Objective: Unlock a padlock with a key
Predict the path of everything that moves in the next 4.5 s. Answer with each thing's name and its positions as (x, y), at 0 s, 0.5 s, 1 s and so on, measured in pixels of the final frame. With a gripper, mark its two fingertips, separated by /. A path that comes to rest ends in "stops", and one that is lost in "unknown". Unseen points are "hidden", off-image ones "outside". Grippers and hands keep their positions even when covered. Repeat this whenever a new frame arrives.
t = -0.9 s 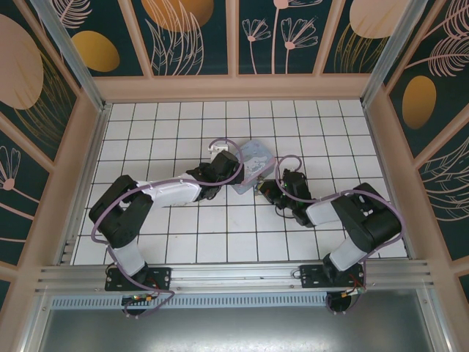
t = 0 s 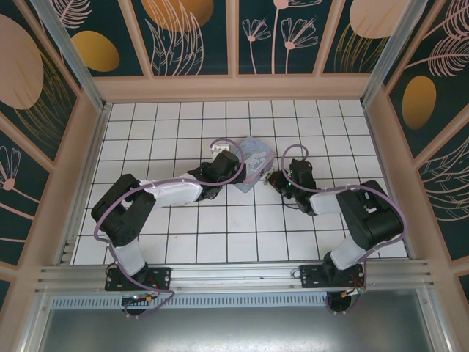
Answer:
small blue padlock with key: (266, 177) (251, 189) (235, 202) (229, 210) stops
robot's left gripper: (215, 165)/(240, 165) (214, 164)/(240, 164) (212, 150)/(238, 149) (186, 150)/(212, 145) (179, 157)/(205, 150) (160, 151)/(187, 141) (120, 156)/(149, 144) (113, 173)/(139, 162) (118, 166)/(144, 157) (121, 160)/(146, 153)
robot's right gripper: (269, 176)/(270, 176) (268, 180)/(268, 181) (239, 207)/(239, 207) (227, 210)/(227, 210) (236, 205)/(244, 207) (270, 161)/(288, 169) (311, 142)/(334, 153) (326, 151)/(351, 160) (320, 161)/(345, 165) (317, 156)/(342, 158)

